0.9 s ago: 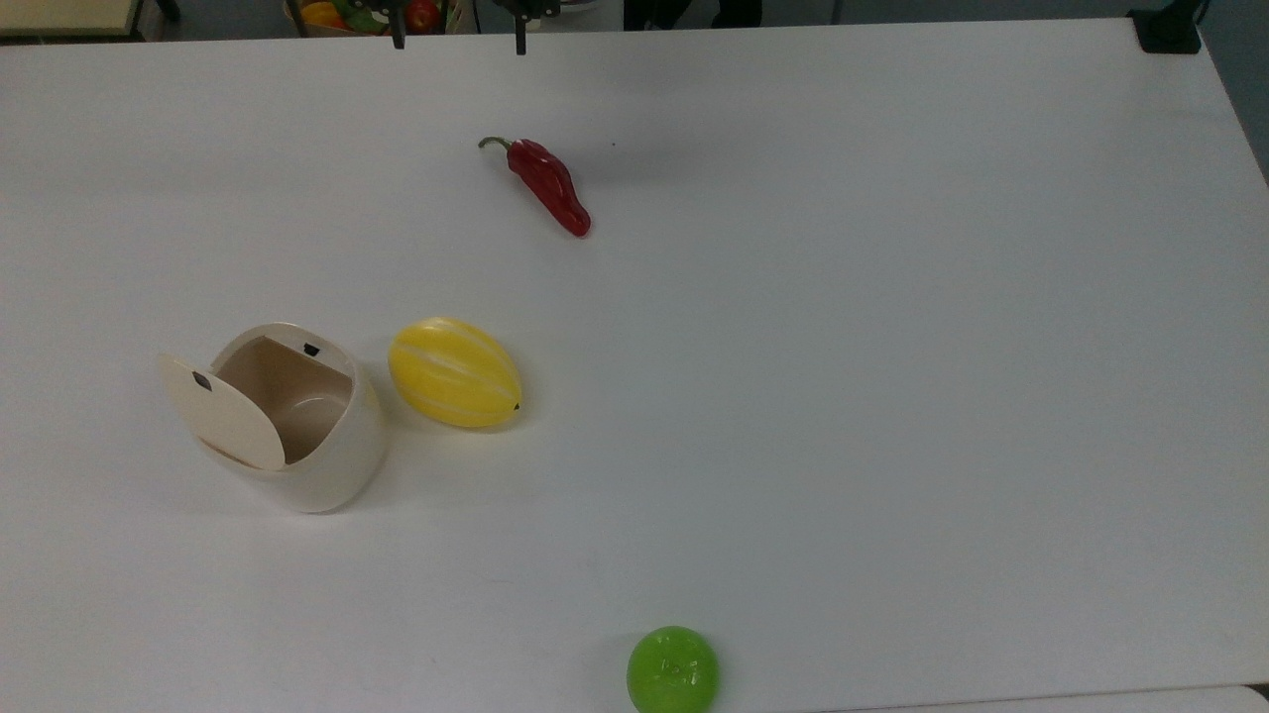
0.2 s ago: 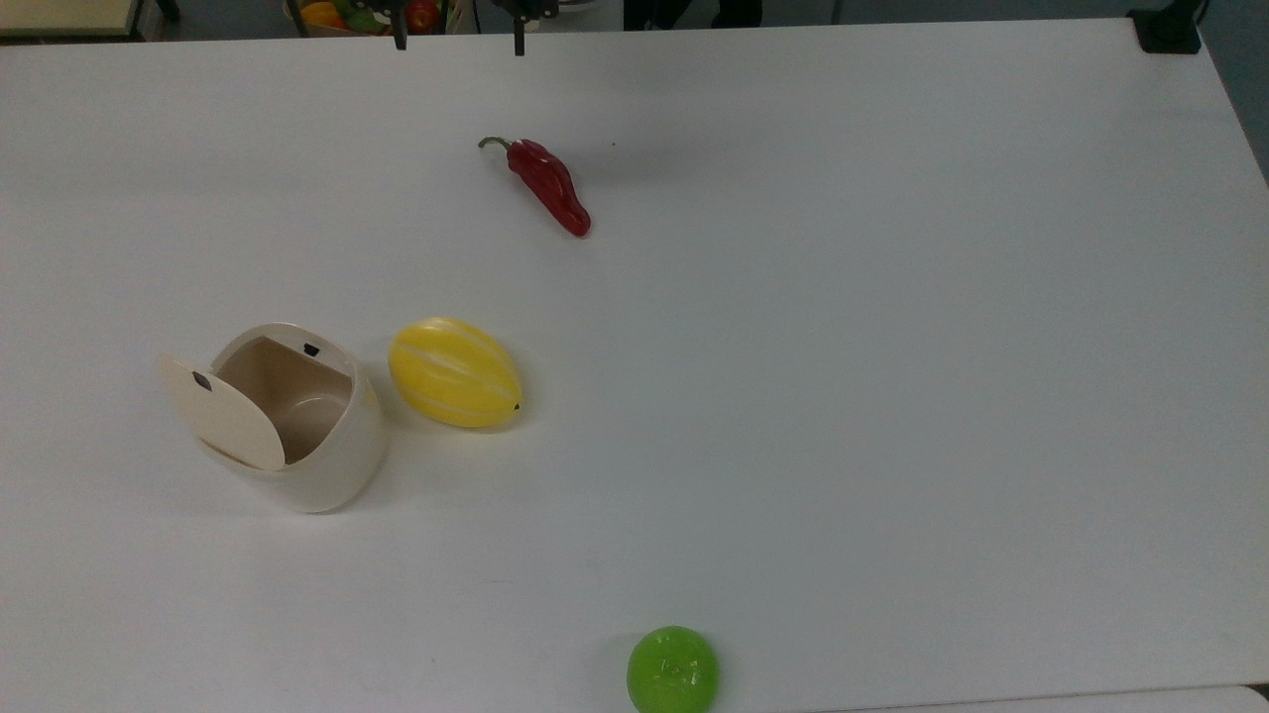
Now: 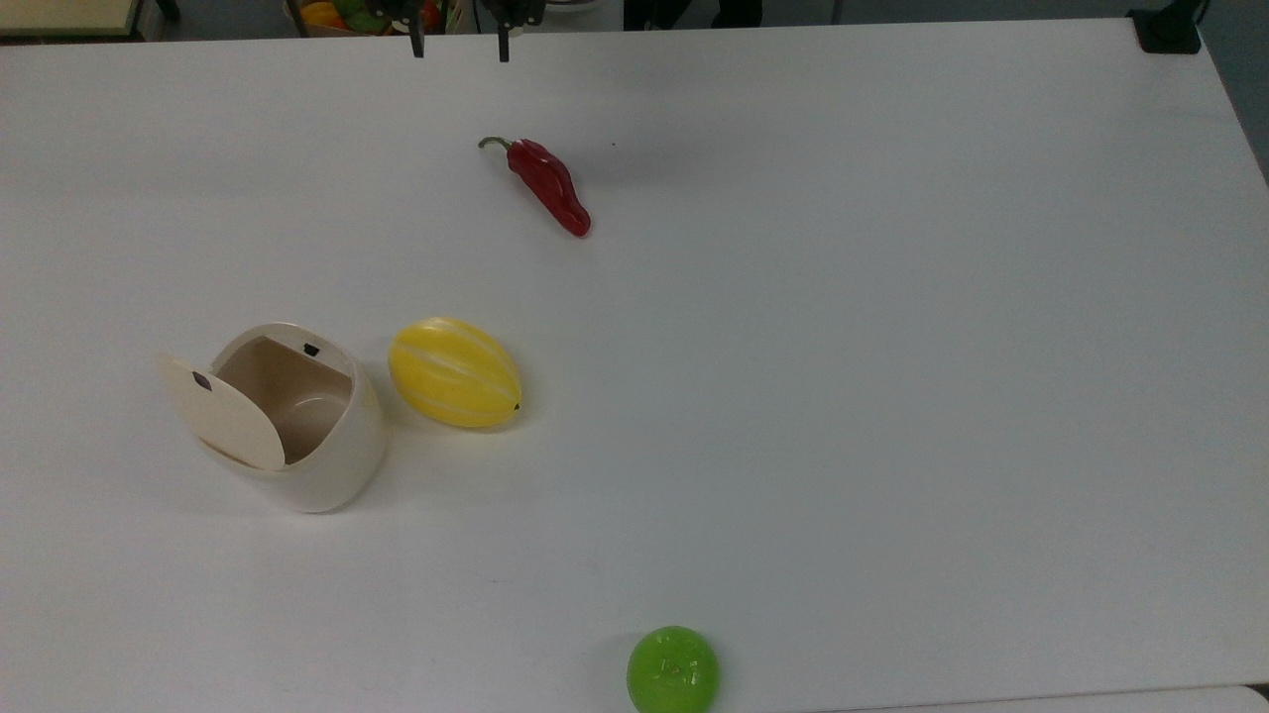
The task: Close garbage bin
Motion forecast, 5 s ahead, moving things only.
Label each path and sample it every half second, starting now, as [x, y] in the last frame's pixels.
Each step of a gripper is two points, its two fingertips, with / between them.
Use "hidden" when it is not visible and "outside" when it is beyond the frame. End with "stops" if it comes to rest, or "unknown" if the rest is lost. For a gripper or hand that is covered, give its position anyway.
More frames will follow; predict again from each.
beige garbage bin lid: [224, 414] [224, 414] [224, 414] [224, 414] [224, 414] [224, 414] [224, 414] [229, 412] [242, 405] [262, 396] [269, 396]
gripper: [422, 53]/[501, 56] [462, 60]/[463, 60] [376, 72]/[377, 72] [270, 160]/[271, 160] [146, 261]/[147, 262] [105, 343]/[106, 344] [130, 385]/[131, 386] [159, 395]/[160, 396] [204, 392]/[204, 392] [267, 378]/[267, 378] [306, 370]/[307, 370]

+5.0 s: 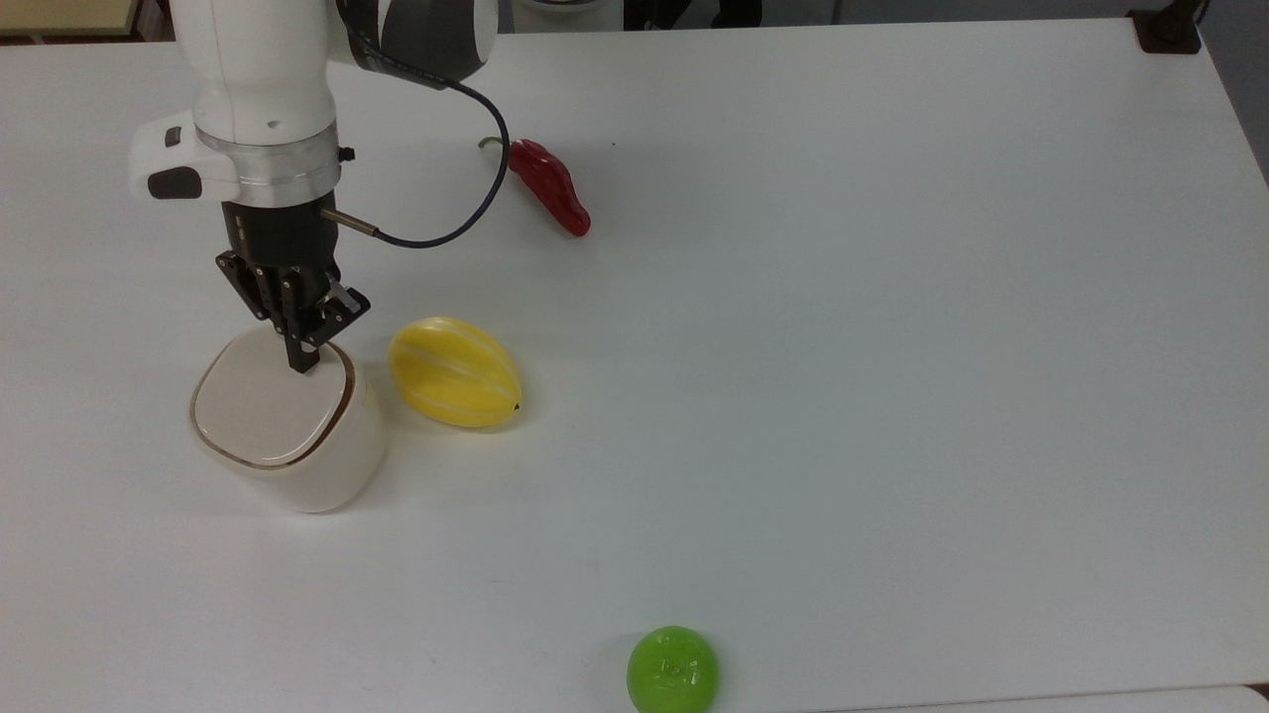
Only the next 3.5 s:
gripper: [306, 370]/[307, 370] [299, 368]/[300, 368] [305, 370]/[305, 370] [305, 370]/[305, 370] [303, 367]/[303, 367] [357, 297]/[358, 297] [478, 140]/[481, 140] [479, 52]/[529, 58]

